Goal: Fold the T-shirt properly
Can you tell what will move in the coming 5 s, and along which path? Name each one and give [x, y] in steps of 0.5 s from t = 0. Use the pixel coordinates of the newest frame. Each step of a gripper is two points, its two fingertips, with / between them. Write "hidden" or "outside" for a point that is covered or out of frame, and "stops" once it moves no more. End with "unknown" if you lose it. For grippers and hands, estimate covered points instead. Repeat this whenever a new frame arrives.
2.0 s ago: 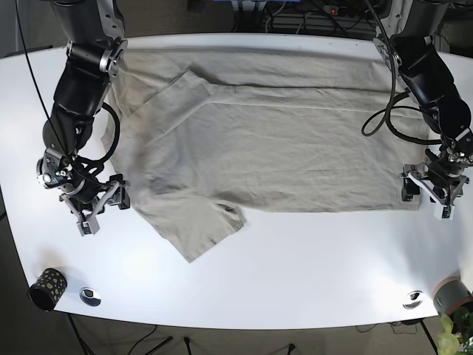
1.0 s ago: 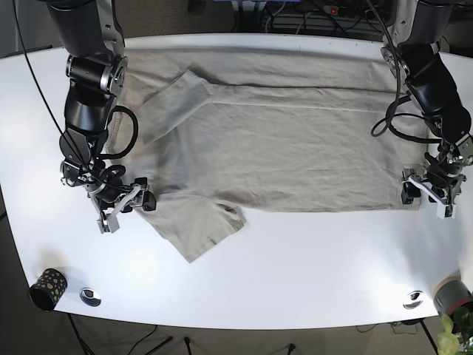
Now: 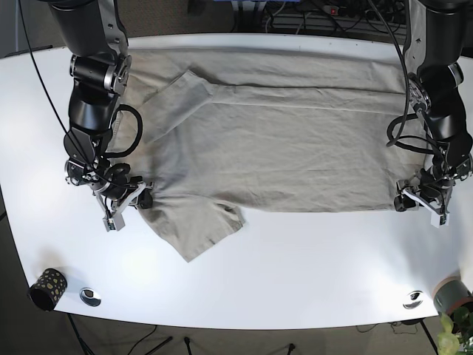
beige T-shirt: [257, 137] [257, 137] [257, 137] [257, 137] [256, 134] [256, 134] [256, 134] [257, 135] [259, 139] [262, 139] [260, 124]
robot's left gripper: [421, 205]/[399, 208] [402, 207]/[401, 207] [406, 213]/[405, 213] [412, 204]/[412, 204] [419, 198]/[418, 198] [417, 196]/[417, 196] [418, 197]/[417, 196] [420, 198]/[420, 198] [417, 214]/[417, 214] [423, 219]/[422, 219] [422, 186]/[422, 186]
robot's right gripper: [147, 204]/[144, 204] [145, 206]/[142, 207] [129, 220]/[126, 221] [119, 208]/[115, 209] [124, 201]/[119, 204] [141, 212]/[122, 215] [144, 204]/[126, 206] [144, 205]/[143, 205] [131, 215]/[130, 215] [115, 205]/[114, 206] [117, 166]/[116, 167]

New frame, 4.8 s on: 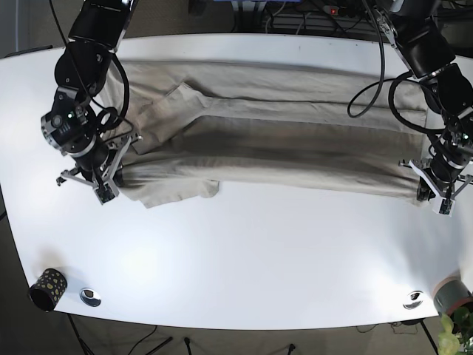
beige T-shirt: [262, 130] [259, 115] [257, 113] [257, 113] [257, 113] [257, 113] [257, 113] [257, 113] [258, 112] [259, 111] [261, 109]
robot's left gripper: [422, 200]/[422, 200] [425, 164]/[424, 164] [421, 138]/[421, 138] [434, 144]/[406, 135] [422, 148]/[396, 141] [418, 141]/[392, 133] [418, 137]/[392, 130] [418, 138]/[392, 131] [414, 135]/[388, 128] stops
robot's right gripper: [115, 184]/[114, 185] [117, 141]/[115, 142] [118, 124]/[115, 125] [129, 132]/[100, 139] [150, 164]/[125, 170] [162, 174]/[140, 179] [162, 174]/[141, 177] [176, 167]/[156, 172] [159, 169]/[158, 169] [139, 150]/[137, 150] [140, 117]/[120, 122]

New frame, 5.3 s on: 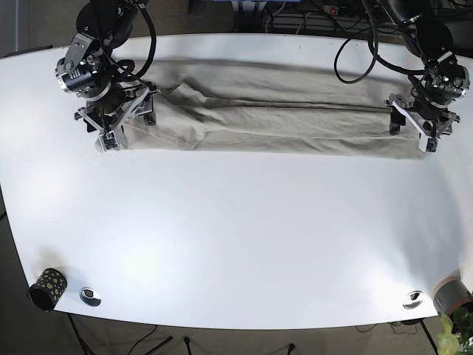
beige T-shirt: [261, 109] [261, 121] [261, 134] [262, 143] [262, 143] [255, 144] [244, 144] [223, 145] stops
robot's left gripper: [421, 141]/[395, 135] [414, 134]/[389, 130] [414, 151]/[390, 149] [449, 139]/[419, 145] [432, 142]/[406, 150] [410, 144]/[408, 145] [370, 164]/[367, 162] [300, 161]/[297, 159] [287, 167]/[272, 159] [262, 175]/[233, 150] [330, 178]/[299, 161]
robot's right gripper: [147, 121]/[118, 127] [165, 101]/[138, 109] [169, 146]/[144, 152] [166, 145]/[141, 151] [166, 144]/[141, 151] [166, 144]/[140, 151] [166, 145]/[141, 151] [167, 145]/[141, 151] [168, 145]/[142, 151] [168, 146]/[142, 152] [163, 172]/[136, 178]

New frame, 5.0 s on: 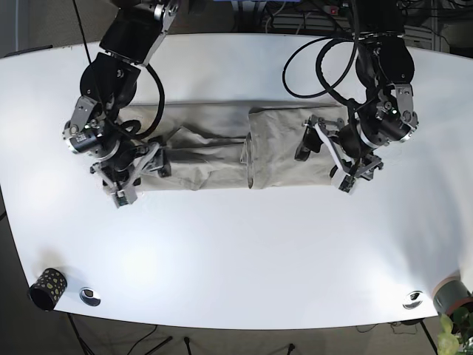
beige T-shirt: [223, 146] [223, 146] [225, 146] [228, 146] [230, 146] [221, 152] [217, 158] [232, 158] [231, 157] stops
robot's left gripper: [330, 178]/[299, 161] [331, 163]/[323, 159] [317, 148]/[317, 148] [322, 149]/[322, 149] [337, 143]/[336, 143] [331, 146]/[331, 146] [292, 143]/[292, 143] [270, 136]/[270, 136] [269, 137]/[269, 137] [276, 143]/[275, 143] [349, 163]/[349, 163]
robot's right gripper: [163, 172]/[136, 178] [112, 177]/[92, 171] [106, 158]/[90, 149] [148, 153]/[130, 148] [143, 151]/[137, 150] [123, 161]/[121, 161] [152, 173]/[149, 174] [222, 170]/[220, 171] [253, 156]/[218, 179] [238, 157]/[200, 182] [232, 143]/[206, 158]

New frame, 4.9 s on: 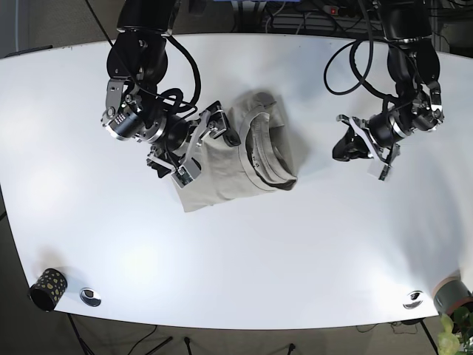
beige T-shirt: [229, 155] [229, 155] [229, 155] [229, 155] [230, 158] [238, 162] [259, 158] [274, 156] [288, 154] [298, 150] [305, 146]
robot's left gripper: [339, 160]/[339, 160] [346, 172]/[346, 172] [289, 162]/[288, 162] [222, 137]/[222, 136] [229, 129]/[229, 129] [260, 143]/[260, 143] [309, 167]/[309, 167] [313, 163]/[313, 163] [314, 172]/[310, 169] [316, 189]/[301, 180] [305, 185]/[285, 177]
robot's right gripper: [233, 144]/[198, 165] [261, 124]/[256, 127] [219, 158]/[213, 163] [193, 207]/[187, 210] [178, 205]/[172, 206] [176, 181]/[170, 183] [184, 199]/[178, 202] [195, 190]/[188, 193] [220, 154]/[214, 158] [269, 120]/[264, 127] [241, 134]/[235, 139]

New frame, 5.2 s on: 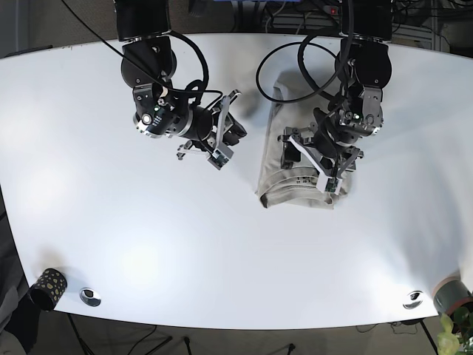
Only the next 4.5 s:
beige T-shirt: [308, 144] [306, 146] [370, 152] [431, 144] [467, 139] stops
robot's left gripper: [320, 178]/[289, 172] [324, 156]/[294, 144] [390, 159]/[363, 147] [471, 148]/[446, 140] outside/[463, 142] [461, 185]/[432, 178] [398, 195]/[365, 188] [376, 147]/[342, 145] [371, 88]/[336, 85] [363, 21]/[328, 19]
robot's right gripper: [240, 136]/[234, 141] [236, 140]/[230, 145] [236, 139]/[230, 145] [225, 148]/[219, 153] [225, 159]/[218, 165] [194, 177]/[186, 182] [160, 192]/[152, 196] [140, 164]/[133, 167] [144, 103]/[136, 106] [145, 45]/[137, 48]

